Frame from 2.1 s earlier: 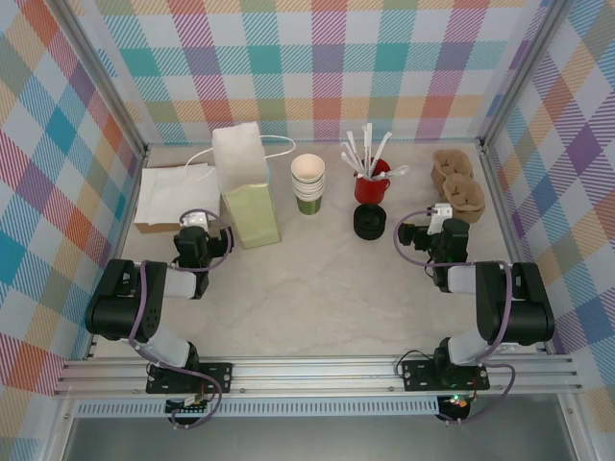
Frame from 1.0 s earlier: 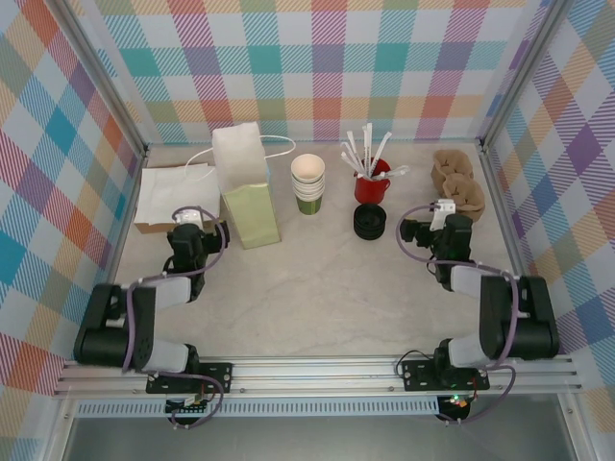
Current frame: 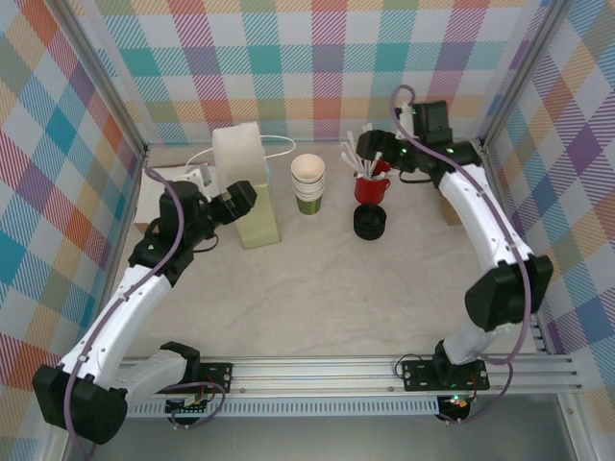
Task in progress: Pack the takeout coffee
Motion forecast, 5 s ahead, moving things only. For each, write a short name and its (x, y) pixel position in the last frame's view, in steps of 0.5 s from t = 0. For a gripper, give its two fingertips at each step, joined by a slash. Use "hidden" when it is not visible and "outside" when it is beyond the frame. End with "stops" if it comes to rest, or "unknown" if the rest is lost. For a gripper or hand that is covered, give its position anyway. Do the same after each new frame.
green paper cup: (307, 175) (307, 175) (307, 174) (304, 167) (324, 160) (331, 229) (330, 247) stops
stack of paper cups: (308, 187) (308, 187) (308, 187) (300, 189) (291, 187) stops
robot's left gripper: (223, 201)/(250, 188) (226, 200)/(255, 186) (223, 200)/(251, 185) (219, 195)/(249, 183) (245, 199)/(272, 194) (269, 228)/(294, 222) (269, 229)/(294, 221) (271, 230)/(296, 222) (262, 213)/(289, 207) (261, 208)/(289, 203) (260, 208)/(288, 203)
robot's right gripper: (360, 147)/(386, 155) (318, 160)/(335, 163) (319, 165)/(323, 165) (320, 160)/(320, 160) (342, 145)/(343, 145) (347, 223)/(347, 223) (341, 237)/(342, 237) (338, 236)/(348, 234) (354, 215)/(366, 211) (354, 221)/(366, 216) (354, 224)/(362, 221)

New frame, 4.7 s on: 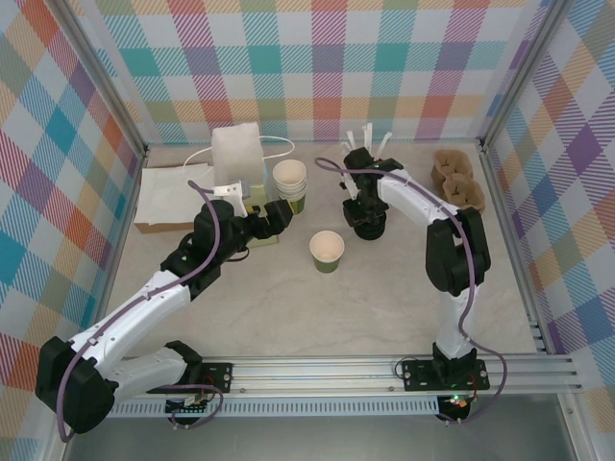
black cup lid: (370, 219) (371, 218) (361, 209) (349, 199) (338, 191) (334, 194) (333, 195) (332, 197) stops
robot's left gripper: (260, 208)/(289, 203) (260, 208)/(288, 203) (261, 209)/(289, 205) (289, 192)/(312, 208) (319, 187)/(335, 224) (324, 184)/(339, 216) (325, 182)/(339, 213) (325, 182)/(339, 213) (325, 186)/(338, 215) stops
robot's right gripper: (353, 221)/(364, 216) (356, 223)/(360, 222) (358, 214)/(360, 213) (344, 188)/(346, 187) (331, 189)/(332, 189) (327, 193)/(328, 193) (327, 193)/(327, 193) (325, 195)/(325, 195) (324, 197)/(326, 199) (324, 198)/(332, 202) (320, 199)/(332, 204)

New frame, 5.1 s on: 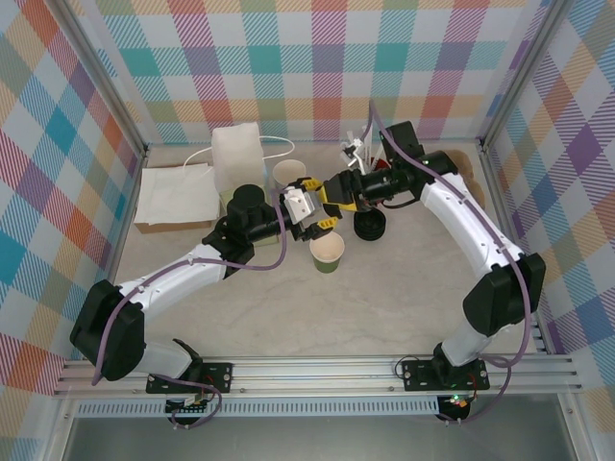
black cup lid: (329, 200) (330, 202) (332, 203) (332, 203) (333, 201) (333, 201) (327, 213) (322, 228) (325, 237) (327, 241) (328, 244)
robot's left gripper: (325, 189)/(337, 217) (323, 191)/(335, 219) (320, 187)/(335, 219) (316, 186)/(333, 222) (322, 188)/(336, 217) (323, 191)/(336, 216) (319, 200)/(331, 224) (312, 219)/(321, 242) (317, 226)/(325, 248) (320, 233)/(326, 254) (320, 233)/(327, 258)
robot's right gripper: (318, 201)/(330, 206) (319, 204)/(325, 207) (322, 203)/(325, 205) (324, 203)/(327, 204) (324, 201)/(327, 203) (324, 201)/(327, 203) (324, 198)/(335, 204) (359, 200)/(376, 209) (359, 207)/(377, 216) stops

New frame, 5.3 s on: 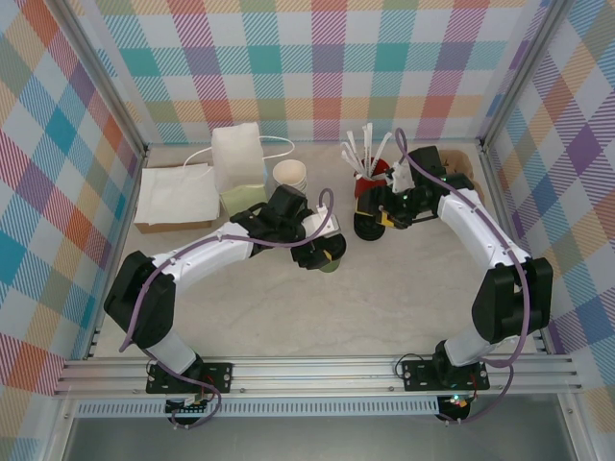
robot's left gripper: (321, 229)/(329, 257) (310, 206)/(327, 233) (296, 241)/(316, 245) (301, 253)/(321, 251) stops
robot's right gripper: (357, 210)/(376, 219) (351, 217)/(368, 225) (337, 235)/(353, 241) (336, 235)/(351, 240) (337, 239)/(349, 243) (338, 239)/(347, 243) (338, 241)/(347, 244) (339, 241)/(347, 245) (335, 238)/(347, 244) stops

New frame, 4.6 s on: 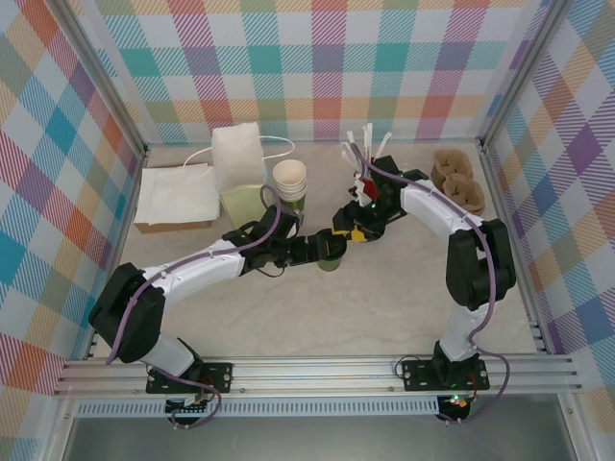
green paper cup: (330, 251) (330, 251) (332, 251) (331, 251) (331, 251) (331, 251) (331, 251) (331, 251) (331, 251) (348, 249) (405, 240)
black cup lid: (330, 244) (330, 244) (332, 245) (331, 245) (331, 245) (331, 245) (331, 245) (331, 245) (331, 245) (350, 243) (408, 234)
robot's left gripper: (301, 256)/(324, 252) (303, 255)/(326, 250) (304, 256)/(326, 251) (304, 255)/(326, 250) (299, 240)/(324, 238) (254, 195)/(286, 196) (240, 194)/(274, 195) (235, 195)/(270, 194) (233, 196)/(268, 195) (230, 195)/(265, 194) (225, 193)/(262, 192)
robot's right gripper: (333, 233)/(346, 239) (333, 237)/(346, 242) (336, 239)/(348, 243) (336, 238)/(348, 243) (335, 228)/(361, 231) (318, 242)/(348, 230) (317, 251)/(345, 233) (316, 254)/(343, 237) (317, 258)/(343, 242) (333, 257)/(358, 245) (398, 237)/(427, 236)

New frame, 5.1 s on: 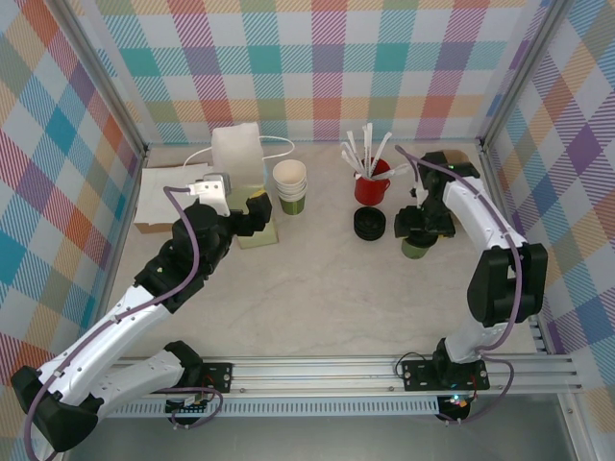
brown pulp cup carrier: (458, 183) (458, 183) (458, 183) (458, 183) (458, 183) (460, 181) (441, 166) (402, 151) (371, 157) (361, 159) (357, 168)
robot's left gripper: (225, 192)/(261, 192) (223, 191)/(260, 190) (229, 187)/(265, 187) (232, 187)/(268, 188) (233, 187)/(268, 188) (234, 185)/(270, 186) (253, 170)/(287, 170) (300, 145)/(326, 141) (326, 146)/(347, 141) (328, 143)/(339, 140) (332, 142)/(334, 141)
robot's right gripper: (402, 237)/(432, 236) (401, 238)/(433, 238) (408, 217)/(444, 219) (442, 204)/(469, 202) (445, 201)/(460, 197) (452, 198)/(455, 197) (456, 182)/(458, 182) (410, 190)/(411, 189) (380, 194)/(381, 193) (375, 196)/(377, 195) (371, 200)/(377, 196)

